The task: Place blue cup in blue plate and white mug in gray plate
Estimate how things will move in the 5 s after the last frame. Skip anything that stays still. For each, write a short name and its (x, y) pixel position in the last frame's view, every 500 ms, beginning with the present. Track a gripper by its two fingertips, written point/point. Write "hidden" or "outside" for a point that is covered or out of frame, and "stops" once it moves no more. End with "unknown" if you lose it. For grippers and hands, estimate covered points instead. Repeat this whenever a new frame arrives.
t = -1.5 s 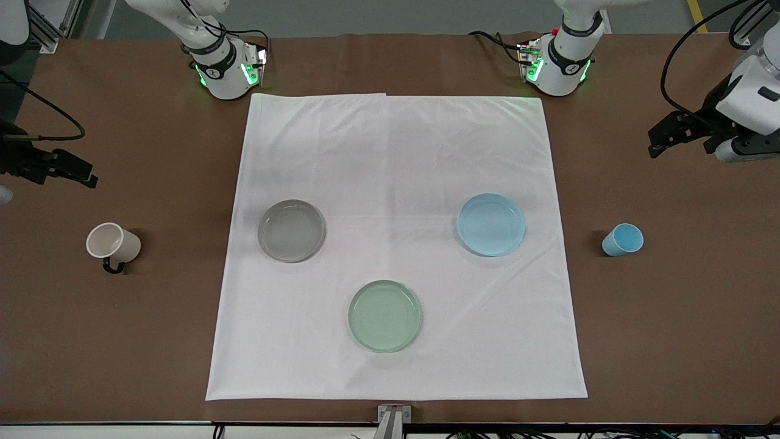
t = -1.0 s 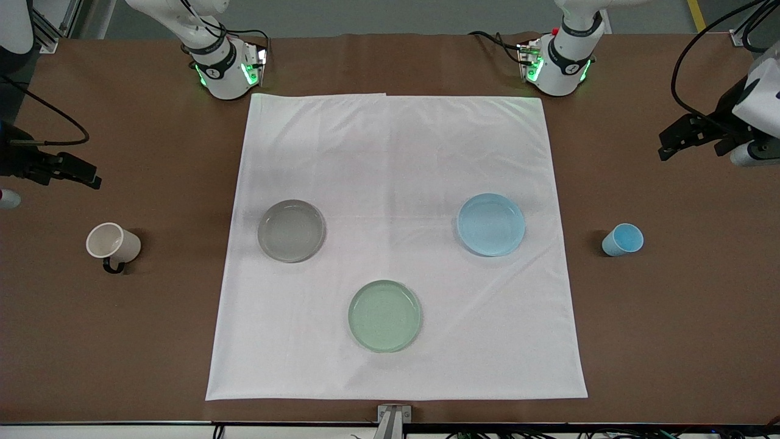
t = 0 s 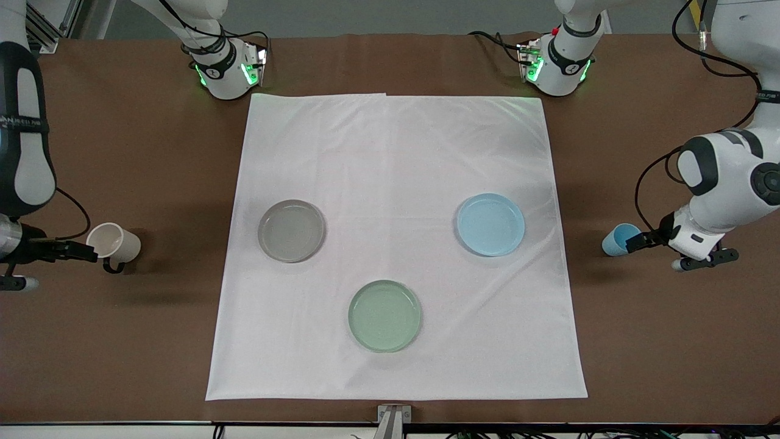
blue cup: (623, 240) (623, 239) (623, 237) (623, 237) (623, 237) (610, 240) (565, 234) (504, 218) (492, 216) stops
white mug with black handle: (113, 245) (113, 245) (113, 245) (113, 245) (113, 245) (115, 246) (114, 247) (129, 250) (183, 242) (248, 228) (272, 231)
robot's left gripper: (631, 250)/(662, 243) (626, 249)/(654, 244) (626, 247)/(653, 241) (627, 241)/(654, 236) (625, 236)/(644, 233) (625, 238)/(626, 238) (582, 234)/(583, 233) (508, 213)/(509, 213) (502, 213)/(503, 213) (498, 222)/(517, 217) (554, 251)/(589, 236)
robot's right gripper: (55, 258)/(93, 258) (77, 278)/(112, 272) (87, 275)/(117, 270) (96, 270)/(119, 266) (105, 266)/(120, 263) (113, 265)/(117, 264) (115, 267)/(118, 266) (133, 273)/(136, 270) (209, 255)/(211, 252) (280, 231)/(281, 228) (295, 235)/(295, 232)

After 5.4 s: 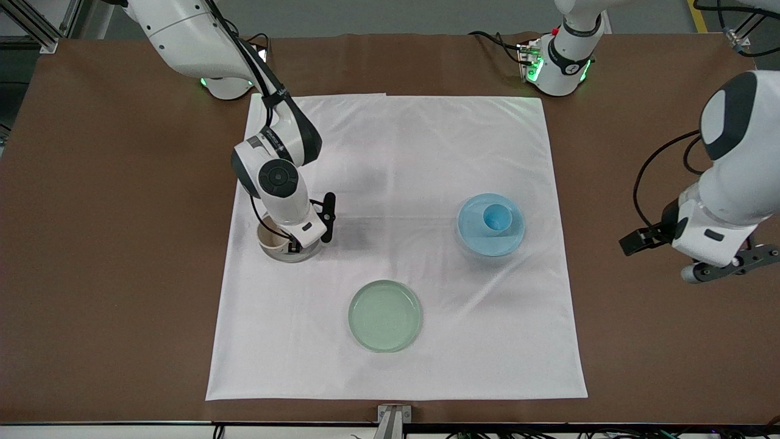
robot's left gripper: (629, 249)/(673, 237) (669, 203)/(722, 194) (670, 169)/(722, 162) (672, 153)/(726, 146) (670, 152)/(724, 145) (671, 153)/(724, 146) (674, 173)/(727, 166) (683, 186)/(734, 179) (681, 182)/(732, 175) (670, 170)/(721, 164) (656, 161)/(708, 156)
robot's right gripper: (301, 239)/(301, 236) (310, 237)/(310, 234) (307, 237)/(307, 234) (306, 240)/(307, 230) (305, 250)/(307, 219) (285, 233)/(291, 198) (164, 226)/(189, 189) (90, 235)/(133, 204) (58, 224)/(109, 214) (57, 201)/(106, 201) (33, 186)/(83, 188)

